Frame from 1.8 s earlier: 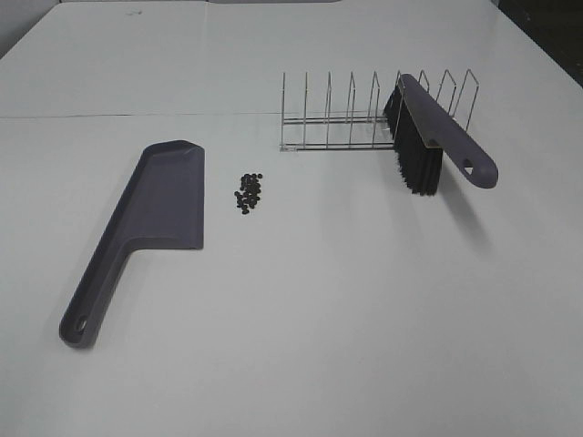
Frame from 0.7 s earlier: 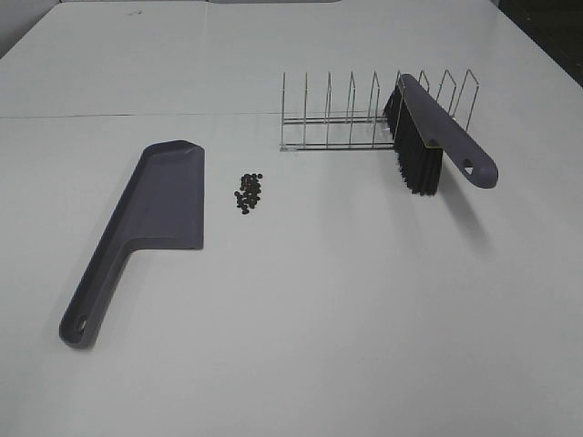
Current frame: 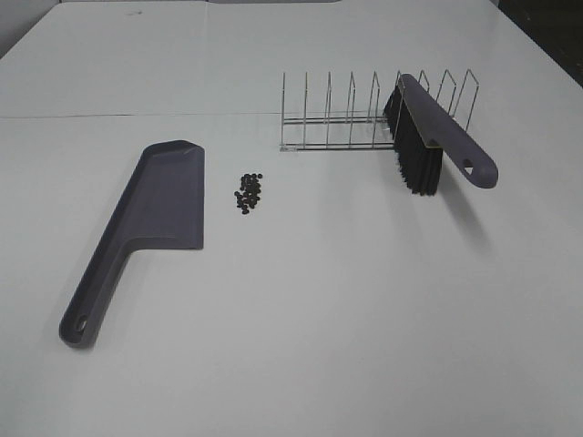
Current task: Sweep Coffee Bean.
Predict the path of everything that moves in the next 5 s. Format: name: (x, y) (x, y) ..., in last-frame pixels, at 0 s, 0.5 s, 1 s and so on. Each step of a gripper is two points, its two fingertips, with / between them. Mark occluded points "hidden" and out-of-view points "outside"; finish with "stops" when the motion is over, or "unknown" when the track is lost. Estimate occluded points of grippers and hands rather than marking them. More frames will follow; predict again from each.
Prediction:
left gripper: outside outside outside outside outside outside outside outside (0, 175)/(50, 170) (6, 219)/(73, 214) (36, 255)/(107, 251)

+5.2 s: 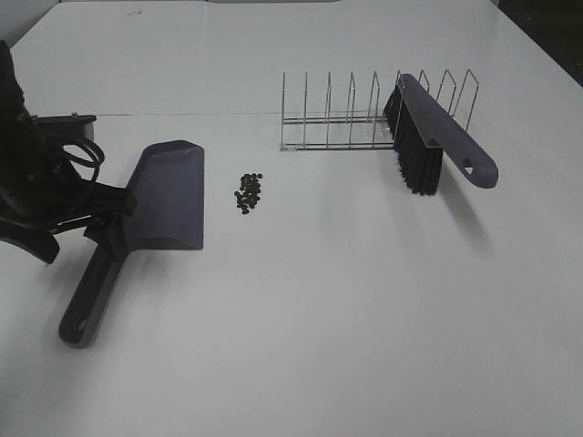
purple-gray dustpan: (143, 226) (143, 226) (143, 226) (140, 214) (131, 194) (122, 195) stops
left gripper: (51, 262)/(120, 259) (62, 280)/(128, 280) (74, 287)/(121, 287) (77, 274)/(110, 276) (67, 255)/(101, 257) (54, 255)/(89, 257) stops
right gripper: outside outside outside outside outside outside outside outside outside (411, 66)/(462, 63) (407, 111)/(449, 108)

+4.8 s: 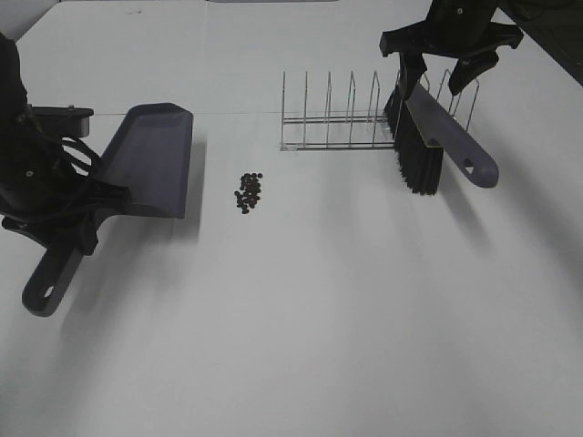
purple-gray dustpan: (121, 192) (122, 191) (122, 191) (123, 190) (122, 192) (102, 228) (117, 243) (127, 248) (135, 243) (142, 240) (144, 239)
purple-gray brush with black bristles: (433, 138) (429, 138) (439, 107) (449, 75) (462, 25) (433, 133) (419, 138) (405, 152) (368, 178) (300, 207) (243, 215)
left gripper: (53, 252)/(88, 255) (53, 251)/(88, 254) (53, 250)/(89, 253) (54, 250)/(89, 252) (52, 251)/(88, 255) (30, 287)/(66, 290) (46, 305)/(82, 308) (58, 312)/(93, 315) (68, 306)/(102, 310) (77, 301)/(111, 305) (78, 300)/(112, 304)
right gripper: (405, 98)/(454, 95) (409, 131)/(441, 127) (421, 108)/(451, 104) (434, 82)/(462, 77) (438, 25)/(474, 19) (399, 142)/(437, 134) (385, 146)/(423, 138) (376, 159)/(411, 152) (345, 186)/(374, 179) (281, 213)/(308, 205) (223, 225)/(251, 215)

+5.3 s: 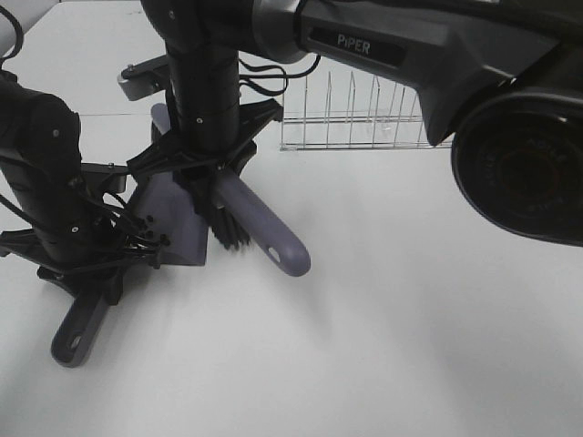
purple-gray brush with black bristles: (226, 191) (296, 87) (449, 62) (510, 135) (491, 152) (473, 165) (464, 159) (458, 151) (452, 144) (441, 144) (435, 143)
right gripper: (201, 211)/(231, 200) (274, 97)/(307, 88) (424, 65)/(460, 57) (489, 139)/(523, 131) (470, 156)/(502, 148) (452, 168)/(483, 160) (444, 161)/(474, 154) (438, 154)/(468, 146) (432, 147)/(462, 140) (422, 145)/(454, 138) (415, 142)/(453, 135)

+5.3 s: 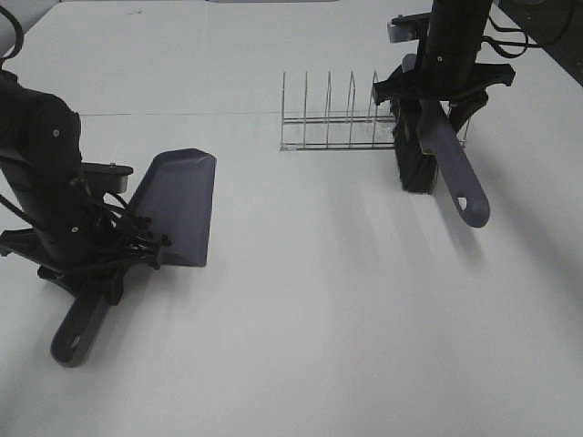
purple-gray dustpan: (144, 239) (144, 239) (144, 239) (144, 239) (156, 234) (210, 232) (219, 235) stops
purple-gray brush with black bristles: (432, 142) (452, 146) (458, 148) (464, 150) stops
dark coffee beans: (142, 238) (142, 238) (142, 238) (142, 238) (152, 233) (204, 232) hidden (208, 240) stops
left gripper: (78, 300)/(112, 304) (78, 300)/(112, 304) (78, 300)/(112, 304) (78, 300)/(112, 304) (91, 294)/(125, 298) (151, 291)/(184, 294) (158, 298)/(201, 300) (116, 256)/(180, 262) (37, 218)/(79, 226) outside outside
right gripper: (411, 140)/(453, 134) (404, 119)/(475, 117) (457, 120)/(524, 117) (510, 120)/(573, 117) outside outside outside outside outside outside outside

